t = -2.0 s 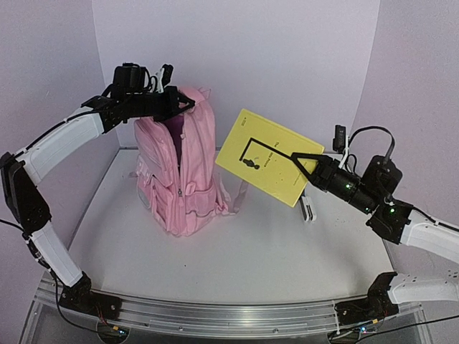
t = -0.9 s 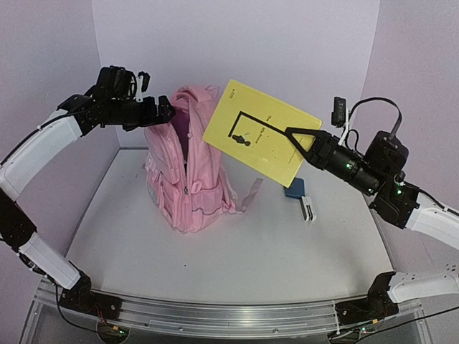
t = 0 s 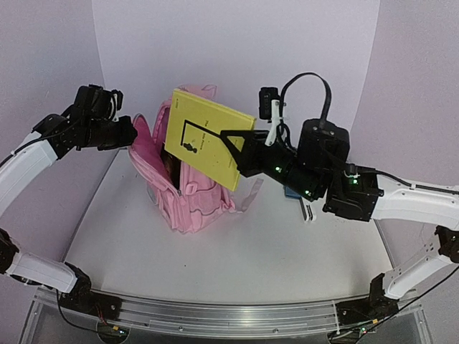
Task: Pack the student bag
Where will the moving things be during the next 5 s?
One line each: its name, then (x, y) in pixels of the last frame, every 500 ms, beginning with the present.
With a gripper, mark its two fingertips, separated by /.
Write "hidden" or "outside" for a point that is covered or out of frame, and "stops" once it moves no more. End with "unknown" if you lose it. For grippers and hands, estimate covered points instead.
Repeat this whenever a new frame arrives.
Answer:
yellow book: (208, 138) (182, 155) (173, 160) (174, 165) (175, 171) (176, 176) (176, 176) (176, 176) (178, 178) hidden hidden
left gripper: (137, 133)/(136, 130) (134, 136)/(133, 133) (140, 135)/(138, 133) (143, 133)/(142, 130) (146, 130)/(145, 128) (149, 128)/(148, 125) (151, 127)/(150, 125) (153, 125)/(152, 123) (160, 116)/(159, 113) (164, 122)/(164, 119) (169, 138)/(169, 135)
right gripper: (219, 135)/(223, 132) (182, 147)/(186, 145) (163, 153)/(167, 150) (166, 170)/(170, 168) (169, 189)/(173, 187) (173, 206)/(176, 203) (177, 208)/(181, 205) (177, 205)/(180, 203) (179, 191)/(182, 189) (177, 170)/(180, 168) (174, 148)/(177, 146)

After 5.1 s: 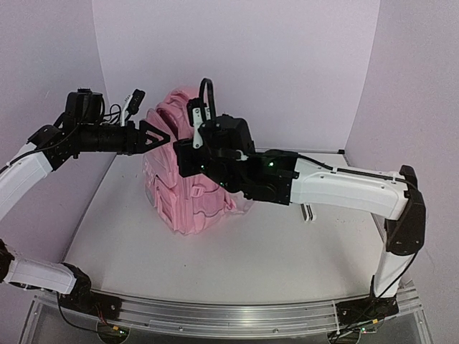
left gripper: (170, 140)/(169, 137) (180, 144)/(180, 141) (187, 151)/(187, 148) (190, 156)/(190, 153) (193, 157)/(193, 155) (189, 153)/(188, 150) (194, 156)/(194, 153) (198, 155)/(197, 152) (193, 152)/(192, 149) (186, 148)/(185, 145) (179, 137)/(178, 135)
right gripper: (174, 145)/(176, 143) (208, 148)/(212, 146) (224, 149)/(228, 146) (224, 155)/(227, 153) (224, 157)/(228, 155) (224, 158)/(228, 155) (227, 154)/(231, 152) (228, 156)/(232, 153) (211, 167)/(219, 165) (188, 180)/(202, 179) (186, 178)/(199, 174)

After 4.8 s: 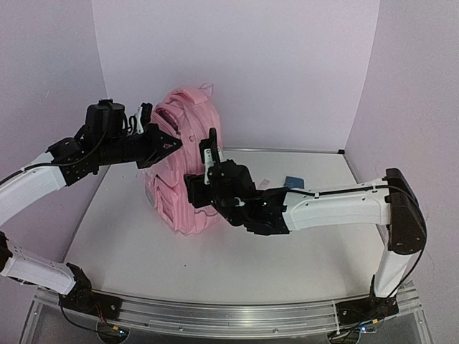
left gripper: (182, 145)/(181, 142) (175, 129)/(174, 127) (168, 117)/(167, 115) (149, 111)/(148, 109) (140, 114)/(139, 111) (135, 116)/(135, 113) (132, 118)/(132, 116) (130, 119)/(130, 117) (129, 121)/(128, 119) (133, 126)/(132, 124) (136, 130)/(136, 128)
right gripper: (184, 176)/(201, 176) (188, 181)/(197, 172) (191, 183)/(197, 173) (198, 183)/(201, 174) (201, 181)/(204, 175) (203, 180)/(205, 175) (198, 173)/(201, 169) (189, 157)/(193, 150) (184, 144)/(188, 136) (191, 144)/(195, 140) (198, 145)/(200, 143)

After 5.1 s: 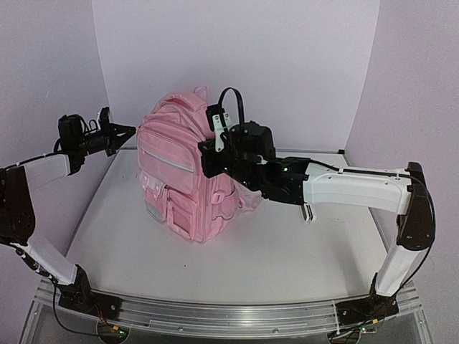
pink backpack: (187, 166) (188, 166) (190, 167) (198, 167) (213, 159) (219, 158) stops
left gripper: (136, 130)/(136, 128) (136, 135)/(135, 133) (132, 147)/(132, 144) (115, 184)/(121, 174) (138, 159)/(144, 148) (160, 142)/(160, 139) (169, 147)/(169, 145) (169, 148)/(169, 145) (170, 151)/(170, 148) (168, 170)/(167, 168) (168, 179)/(168, 176)
right gripper: (198, 145)/(201, 143) (199, 146)/(202, 144) (202, 146)/(205, 144) (217, 144)/(220, 141) (246, 130)/(248, 128) (254, 129)/(255, 127) stops

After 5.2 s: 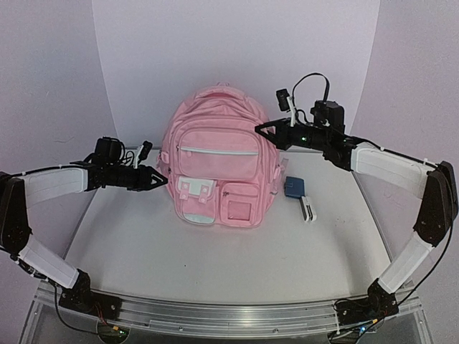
pink backpack: (220, 158) (221, 158) (222, 158) (228, 157) (231, 156) (232, 156) stops
left gripper: (168, 182)/(168, 179) (171, 168)/(172, 165) (176, 159)/(176, 157) (187, 163)/(187, 160) (190, 166)/(190, 158) (192, 166)/(192, 159) (193, 163)/(193, 158) (194, 157)/(194, 153) (196, 145)/(196, 142) (198, 134)/(198, 131) (203, 127)/(203, 124)
right gripper: (255, 130)/(256, 128) (256, 130)/(257, 128) (257, 131)/(258, 128) (261, 130)/(263, 127) (264, 129)/(265, 126) (265, 128)/(267, 125) (266, 128)/(267, 125) (267, 128)/(268, 126) (268, 129)/(269, 126) stops

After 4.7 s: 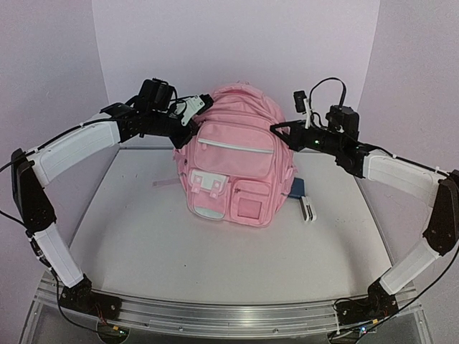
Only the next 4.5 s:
pink backpack: (235, 156) (237, 154) (238, 153) (233, 156) (233, 156) (233, 156) (235, 156) (240, 159) stops
left gripper: (199, 129)/(199, 126) (205, 126)/(205, 123) (213, 123)/(213, 120) (255, 125)/(259, 123) (235, 108)/(221, 90) (202, 128)/(202, 125) (207, 141)/(207, 138) (217, 152)/(217, 149) (225, 161)/(225, 158) (224, 161)/(224, 158)
right gripper: (270, 129)/(271, 127) (272, 128)/(273, 126) (273, 127)/(275, 125) (264, 129)/(265, 127) (275, 113)/(277, 110) (265, 108)/(267, 104) (244, 117)/(247, 114) (250, 120)/(252, 116) (255, 122)/(257, 119) (255, 123)/(257, 120)

